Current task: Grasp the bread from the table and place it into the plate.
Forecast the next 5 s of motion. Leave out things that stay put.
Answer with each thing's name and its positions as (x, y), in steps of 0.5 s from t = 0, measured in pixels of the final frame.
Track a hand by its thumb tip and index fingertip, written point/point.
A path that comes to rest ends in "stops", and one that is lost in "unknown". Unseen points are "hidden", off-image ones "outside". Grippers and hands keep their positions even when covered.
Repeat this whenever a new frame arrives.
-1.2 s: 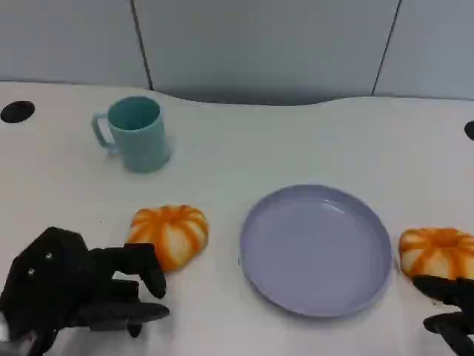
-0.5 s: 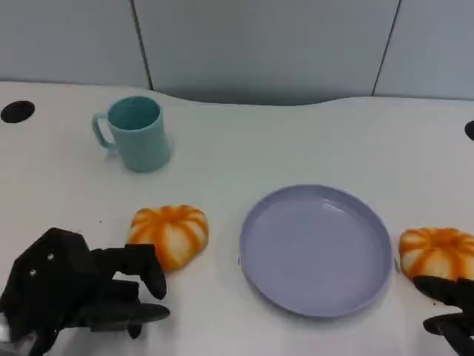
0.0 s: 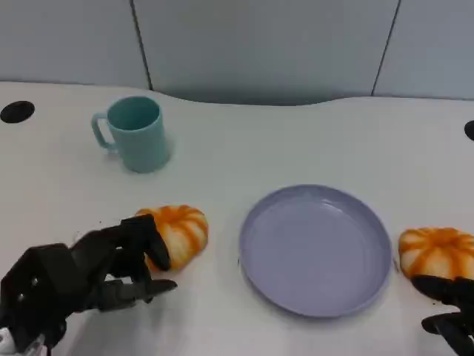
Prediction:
orange striped bread: (167, 238) (167, 238) (167, 238) (165, 238) (159, 240) (153, 241) (147, 241) (139, 242) (132, 243) (130, 245) (142, 235)
left robot hand: (176, 285)/(167, 268) (173, 275)/(179, 243) (169, 265)/(192, 217) (166, 261)/(197, 204) (165, 266)/(188, 210) (163, 270)/(180, 217) (159, 270)/(171, 219) (153, 268)/(162, 217) (146, 265)/(154, 216) (148, 262)/(151, 215) (163, 247)/(162, 203)
right robot hand: (422, 323)/(411, 279) (418, 321)/(407, 277) (414, 319)/(403, 275) (412, 318)/(401, 274) (415, 319)/(403, 276) (417, 321)/(406, 278) (419, 322)/(408, 280) (421, 323)/(410, 281) (423, 324)/(412, 283) (423, 323)/(413, 282) (422, 319)/(411, 278)

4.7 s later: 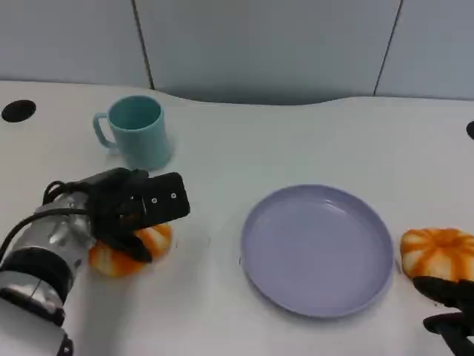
orange striped bread: (130, 245) (150, 228) (204, 185) (241, 204) (278, 223) (309, 240) (316, 251) (322, 263) (327, 272) stops
left robot hand: (150, 260)/(152, 215) (171, 239)/(170, 194) (218, 200)/(221, 146) (249, 222)/(271, 170) (280, 244)/(321, 194) (296, 260)/(350, 210) (252, 253)/(294, 195) (208, 246)/(238, 180) (173, 245)/(190, 178) (172, 269)/(179, 224) (171, 293)/(168, 270)
right robot hand: (423, 322)/(413, 280) (421, 317)/(410, 276) (412, 315)/(401, 274) (405, 318)/(394, 277) (398, 320)/(387, 279) (393, 322)/(381, 281) (396, 321)/(385, 280) (400, 320)/(388, 280) (404, 319)/(392, 279) (412, 318)/(401, 278) (420, 317)/(410, 277)

